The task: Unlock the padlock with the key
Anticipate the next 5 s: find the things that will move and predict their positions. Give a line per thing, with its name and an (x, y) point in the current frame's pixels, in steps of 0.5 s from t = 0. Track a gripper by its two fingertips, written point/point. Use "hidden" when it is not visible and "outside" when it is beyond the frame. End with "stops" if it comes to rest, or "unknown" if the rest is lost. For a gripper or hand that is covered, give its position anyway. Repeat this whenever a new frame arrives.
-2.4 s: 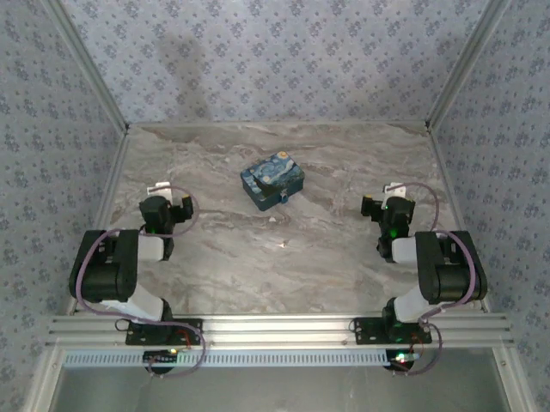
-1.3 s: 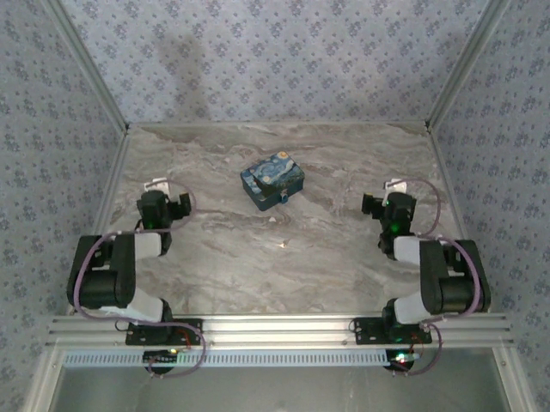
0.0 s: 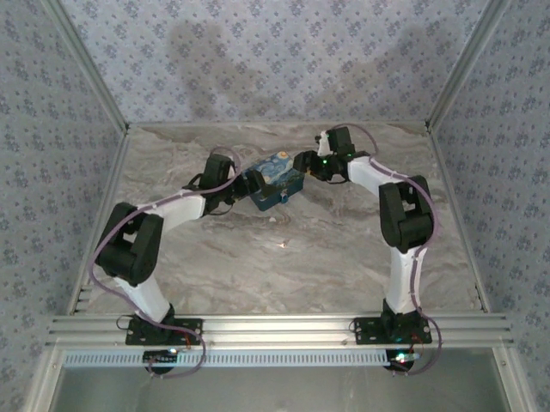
blue Starry Night tin box: (272, 181) (274, 185) (276, 196) (279, 197) stops
small blue padlock: (284, 198) (281, 203) (278, 217) (281, 218) (283, 219) hidden hidden hidden (283, 219) (283, 219) hidden
small silver key: (283, 244) (283, 244) (283, 244) (283, 244) (283, 244) hidden hidden hidden hidden (286, 215) (289, 211)
robot's left gripper: (244, 191)/(262, 181) (248, 191)/(262, 184) (249, 201)/(263, 194) (250, 205)/(267, 197) (233, 220)/(251, 212) (217, 246)/(235, 237) (216, 250)/(234, 240) (216, 250)/(234, 240) (217, 249)/(234, 239) (237, 219)/(253, 212) (277, 204)/(283, 206)
robot's right gripper: (294, 166)/(306, 171) (293, 179)/(303, 183) (295, 201)/(306, 204) (304, 205)/(319, 207) (289, 231)/(303, 230) (280, 239)/(293, 238) (283, 239)/(293, 239) (289, 239)/(291, 239) (285, 242)/(286, 242) (287, 218)/(287, 218) (292, 206)/(293, 206)

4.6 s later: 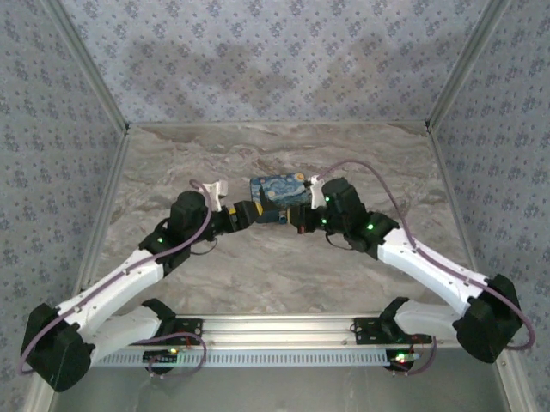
small silver key: (286, 215) (289, 210) (293, 206) (295, 206) (296, 207) (295, 208) (296, 210) stops
robot's left gripper: (246, 213)/(260, 208) (286, 204)/(291, 207) (296, 212)/(299, 216) (298, 215)/(299, 217) (295, 217)/(295, 217) (294, 216)/(294, 217) (294, 217)/(294, 217) (294, 218)/(294, 218) (287, 211)/(289, 215) (292, 213)/(294, 215) (294, 213)/(294, 213)
robot's right gripper: (288, 213)/(289, 213) (292, 206)/(292, 206) (294, 200)/(295, 200) (298, 197)/(298, 197) (299, 200)/(299, 200) (299, 203)/(299, 203) (298, 205)/(301, 207) (296, 211)/(296, 211) stops

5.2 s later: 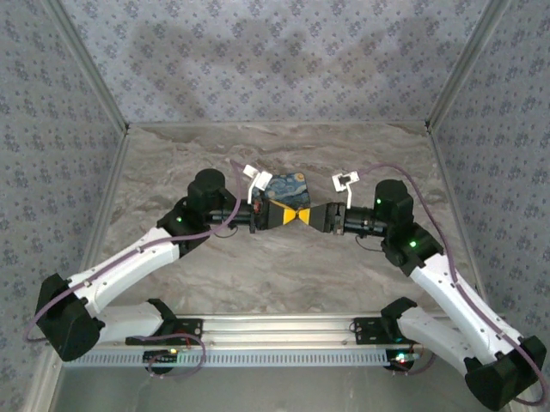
small silver key: (297, 214) (298, 217) (298, 220) (297, 223) (298, 213) (300, 202) (297, 200) (294, 201) (290, 201) (294, 200) (300, 200)
robot's left gripper: (294, 214)/(294, 214) (294, 220)/(294, 220) (295, 223)/(295, 223) (288, 215)/(293, 218) (283, 198)/(290, 194) (297, 203)/(303, 195) (300, 198)/(302, 195) (300, 196)/(300, 196) (290, 194)/(290, 194) (298, 195)/(298, 195) (303, 190)/(303, 190)
robot's right gripper: (300, 214)/(305, 213) (306, 215)/(312, 213) (301, 219)/(303, 218) (302, 220)/(302, 220) (305, 212)/(305, 212) (302, 202)/(303, 201) (299, 203)/(300, 203) (295, 208)/(299, 204) (314, 208)/(326, 201) (302, 200)/(307, 199) (303, 197)/(305, 195)

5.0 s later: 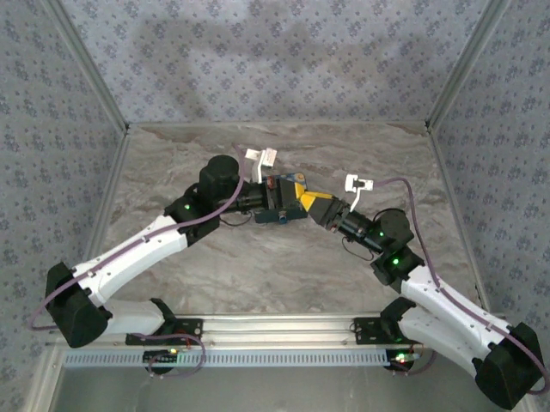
blue Starry Night tin box: (280, 197) (280, 197) (280, 197) (280, 197) (280, 197) (280, 197) (280, 197) (278, 200) (274, 204) stops
small blue padlock: (283, 219) (283, 219) (283, 219) (283, 219) (283, 219) (283, 219) (283, 219) (280, 221) (275, 226) stops
robot's left gripper: (303, 190)/(303, 190) (303, 187)/(303, 187) (302, 188)/(302, 188) (288, 185)/(294, 184) (270, 216)/(284, 214) (250, 248)/(273, 246) (242, 250)/(264, 248) (240, 245)/(261, 245) (247, 243)/(270, 245) (257, 234)/(279, 237) (261, 228)/(284, 232)
robot's right gripper: (303, 197)/(305, 195) (301, 196)/(302, 195) (300, 196)/(300, 196) (308, 199)/(308, 199) (319, 201)/(319, 201) (309, 175)/(309, 174) (295, 157)/(295, 157) (292, 169)/(292, 169) (288, 177)/(289, 176) stops

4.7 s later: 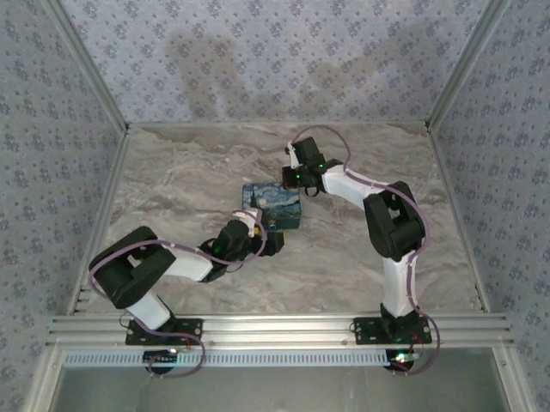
robot's left gripper: (259, 230)/(282, 234) (265, 226)/(287, 230) (279, 229)/(296, 234) (273, 229)/(290, 234) (266, 229)/(282, 232) (265, 231)/(280, 234) (268, 232)/(282, 235) (255, 229)/(274, 234) (256, 230)/(275, 234) (265, 228)/(282, 233) (267, 230)/(282, 234)
robot's right gripper: (286, 178)/(286, 178) (288, 177)/(288, 177) (287, 177)/(288, 177) (287, 180)/(287, 180) (296, 178)/(297, 178) (313, 184)/(313, 184) (311, 196)/(311, 196) (306, 191)/(307, 191) (304, 191)/(304, 191) (300, 191)/(300, 191) (298, 192)/(298, 192)

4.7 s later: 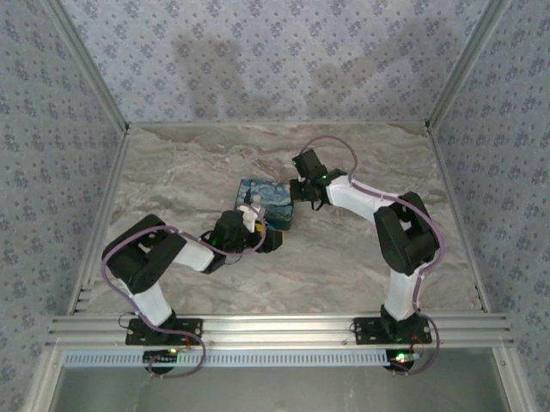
robot's left gripper: (267, 228)/(283, 234) (268, 231)/(282, 235) (270, 233)/(281, 237) (272, 232)/(284, 235) (271, 230)/(281, 231) (267, 231)/(273, 231) (266, 232)/(269, 232) (265, 230)/(271, 230) (271, 230)/(278, 230) (265, 230)/(271, 230) (264, 229)/(272, 228)

